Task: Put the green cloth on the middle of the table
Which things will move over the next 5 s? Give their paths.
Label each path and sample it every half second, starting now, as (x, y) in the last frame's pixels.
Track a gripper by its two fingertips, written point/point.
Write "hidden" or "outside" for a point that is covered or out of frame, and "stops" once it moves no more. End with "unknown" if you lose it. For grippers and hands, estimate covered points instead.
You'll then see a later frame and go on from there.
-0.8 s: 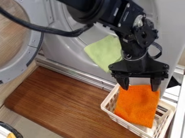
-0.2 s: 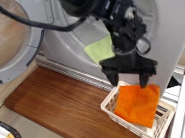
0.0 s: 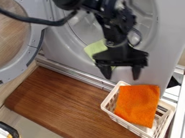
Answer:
green cloth: (108, 52) (108, 52) (108, 52) (108, 53) (109, 53) (110, 55) (111, 60) (106, 68) (91, 82) (95, 92) (88, 98)
black robot gripper: (108, 79)/(136, 80) (101, 64)/(125, 63) (93, 55)/(115, 53) (93, 58)/(112, 56) (97, 57)/(109, 56) (99, 58)/(106, 58) (100, 62)/(105, 61) (93, 68)/(99, 68) (77, 85)/(83, 84) (81, 97)/(87, 95) (77, 102)/(82, 101)

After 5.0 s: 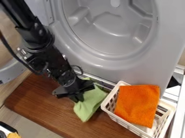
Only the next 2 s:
green cloth: (88, 98) (87, 103) (85, 104) stops
black robot gripper: (77, 102)/(82, 101) (74, 104)/(84, 102) (70, 107)/(90, 102) (70, 95)/(93, 91) (71, 88)/(94, 85)

